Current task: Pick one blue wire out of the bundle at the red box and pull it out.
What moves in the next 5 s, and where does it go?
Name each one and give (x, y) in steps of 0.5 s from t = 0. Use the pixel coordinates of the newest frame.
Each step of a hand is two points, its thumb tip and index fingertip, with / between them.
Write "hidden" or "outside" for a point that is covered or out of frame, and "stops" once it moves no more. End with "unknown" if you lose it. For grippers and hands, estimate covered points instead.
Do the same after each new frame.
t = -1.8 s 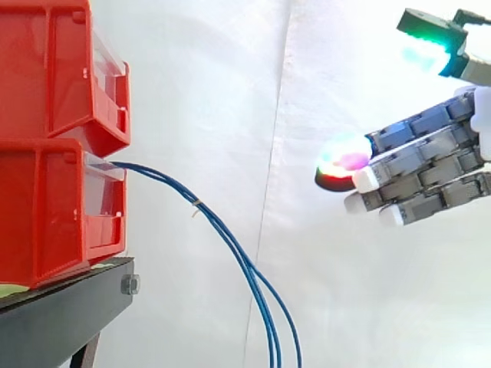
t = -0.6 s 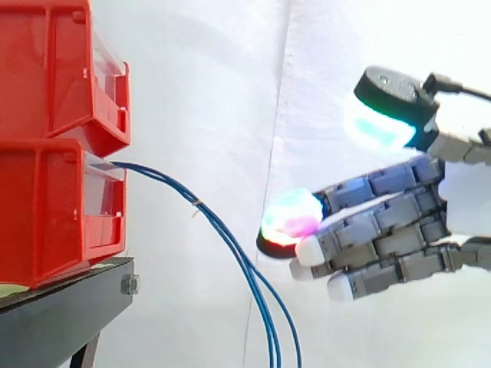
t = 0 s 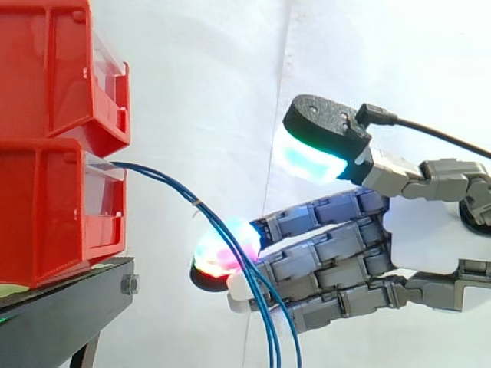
blue wire: (232, 237) (232, 237) (232, 237) (232, 237) (232, 237) (234, 235) (239, 227) (244, 219) (244, 216) (241, 216) (242, 212)
blue wire: (228, 236) (228, 236) (228, 236) (228, 236) (228, 236) (229, 235) (236, 228) (243, 221) (244, 219) stops
blue wire: (226, 238) (226, 238) (226, 238) (226, 238) (226, 238) (227, 237) (235, 229) (243, 222) stops
five-fingered robot hand: (285, 155)/(208, 253) (247, 190)/(170, 279) (234, 184)/(167, 261) (228, 179)/(165, 245) (223, 179)/(163, 233) (221, 193)/(164, 232) (220, 189)/(170, 225) (218, 186)/(176, 217) (219, 183)/(178, 215) (220, 183)/(178, 215) (218, 181)/(180, 210)

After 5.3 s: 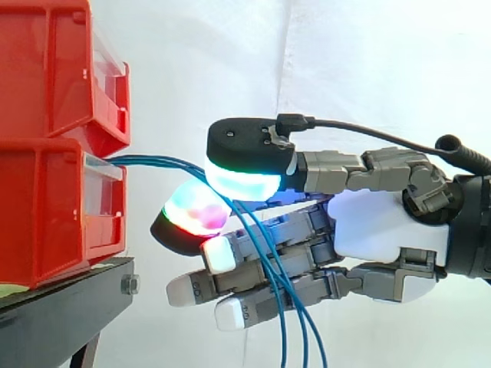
blue wire: (244, 209) (243, 208) (242, 208) (244, 207) (251, 205) (254, 203) (254, 200) (255, 197) (255, 194) stops
blue wire: (241, 218) (241, 216) (240, 214) (242, 211) (247, 209) (249, 205) (250, 201) (251, 196) stops
blue wire: (242, 219) (240, 220) (238, 220) (239, 220) (245, 218) (246, 218) (242, 219) (238, 220) (226, 224) (209, 228) (200, 231)
five-fingered robot hand: (217, 180)/(181, 205) (220, 173)/(180, 206) (224, 167)/(179, 207) (226, 164)/(180, 205) (229, 168)/(185, 199) (228, 167)/(187, 195) (225, 161)/(187, 193) (223, 156)/(187, 191) (221, 153)/(187, 189) stops

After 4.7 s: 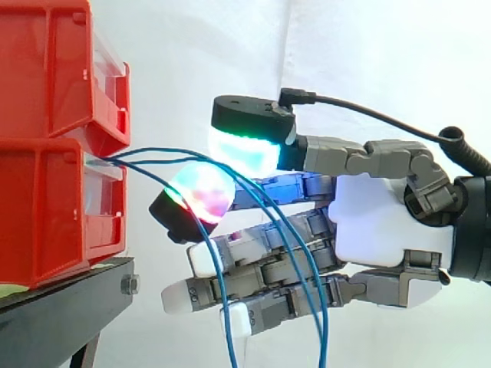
blue wire: (255, 189) (251, 193) (246, 197) (242, 198) (242, 199) (245, 199) (246, 197) (246, 196) (247, 196) (251, 194) (256, 190)
blue wire: (249, 192) (247, 197) (243, 200) (240, 200) (241, 201) (243, 200) (245, 199) (244, 198) (245, 197) (249, 193) (252, 190)
blue wire: (202, 230) (199, 232) (199, 233) (198, 234) (196, 235) (205, 232) (208, 232) (206, 233) (205, 233) (210, 231) (214, 228)
five-fingered robot hand: (219, 152)/(188, 187) (220, 152)/(188, 187) (220, 155)/(188, 187) (218, 159)/(188, 189) (221, 142)/(189, 191) (223, 155)/(194, 190) (221, 159)/(194, 189) (221, 157)/(193, 188) (223, 150)/(191, 188) (224, 142)/(194, 184) (226, 144)/(197, 180)

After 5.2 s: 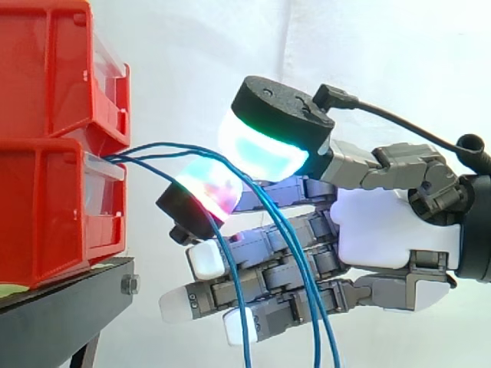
blue wire: (259, 189) (255, 186) (256, 185) (257, 185) (258, 181) (260, 178) (261, 179) (262, 179) (258, 179) (256, 180) (260, 182)
blue wire: (253, 189) (253, 187) (250, 187) (249, 187) (249, 182) (249, 179) (249, 178) (249, 176) (249, 178) (249, 178) (253, 181)
blue wire: (215, 227) (213, 229) (200, 234) (188, 239) stops
five-fingered robot hand: (229, 143)/(198, 179) (222, 141)/(199, 177) (224, 133)/(199, 177) (228, 123)/(199, 177) (228, 106)/(200, 174) (227, 99)/(201, 172) (219, 124)/(200, 170) (219, 112)/(199, 169) (218, 125)/(199, 170) (217, 130)/(200, 171) (220, 135)/(205, 174)

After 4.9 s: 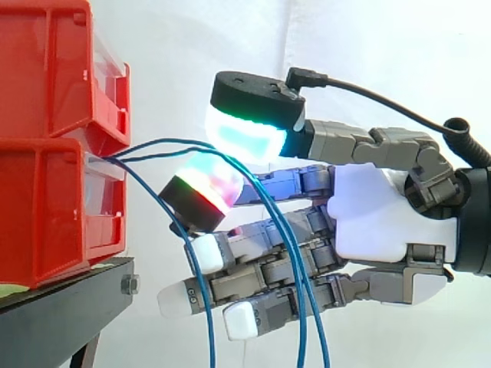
blue wire: (256, 182) (273, 181) (301, 171) (320, 159) (324, 158) (327, 159) stops
blue wire: (250, 180) (263, 182) (272, 190) (243, 218) (224, 233) (230, 232) stops
blue wire: (187, 240) (194, 240) (199, 240) (202, 244) stops
five-fingered robot hand: (216, 134)/(202, 173) (232, 139)/(220, 176) (258, 135)/(250, 169) (306, 140)/(302, 173) (331, 148)/(328, 180) (334, 151)/(331, 182) stops

